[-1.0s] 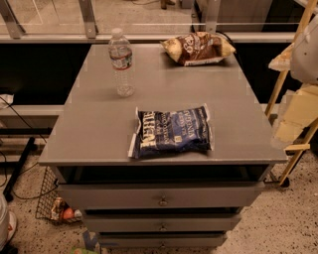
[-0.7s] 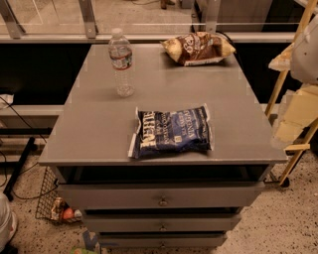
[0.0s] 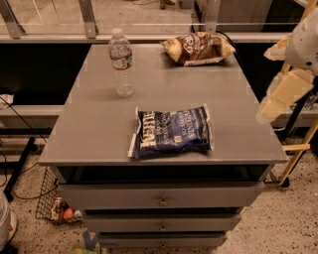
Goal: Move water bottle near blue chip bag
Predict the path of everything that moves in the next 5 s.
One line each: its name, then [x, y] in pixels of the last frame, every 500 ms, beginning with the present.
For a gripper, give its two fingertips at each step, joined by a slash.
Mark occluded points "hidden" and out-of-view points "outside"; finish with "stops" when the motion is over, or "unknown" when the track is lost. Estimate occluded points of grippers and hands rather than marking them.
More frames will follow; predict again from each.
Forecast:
robot gripper: [260, 120]/[265, 55] [239, 89]/[254, 39] [221, 71]/[240, 28] [202, 69]/[224, 26] [174, 63]/[201, 18] [153, 59]/[176, 15] [135, 59]/[155, 15] [124, 61]/[144, 21] [116, 60]/[135, 24] [112, 58]/[131, 27] [112, 56]/[127, 31]

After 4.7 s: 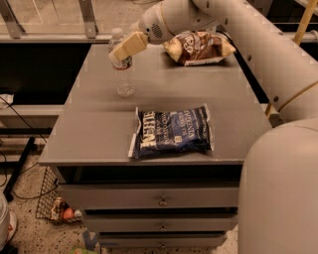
clear plastic water bottle: [122, 63] [122, 63] [122, 62] [141, 60] [159, 59] [173, 60] [178, 67] [184, 73] [184, 78] [183, 81] [183, 81]
robot gripper: [111, 58]/[130, 28] [112, 55]/[126, 33] [113, 53]/[122, 38] [131, 51]/[141, 37] [150, 50]/[159, 36] [163, 51]/[173, 37] [168, 57]/[177, 43] [172, 63]/[181, 49] [173, 68]/[181, 55] [172, 72]/[180, 58] [172, 72]/[180, 58]

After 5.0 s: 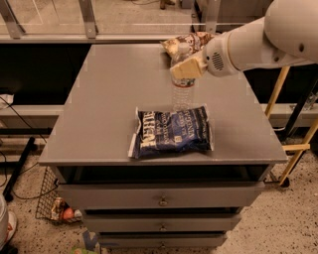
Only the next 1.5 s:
clear plastic water bottle: [183, 81] [184, 79] [163, 76] [142, 72]
robot gripper: [172, 72]/[180, 58] [172, 74]/[181, 55] [169, 78]/[184, 50] [166, 82]/[187, 45]

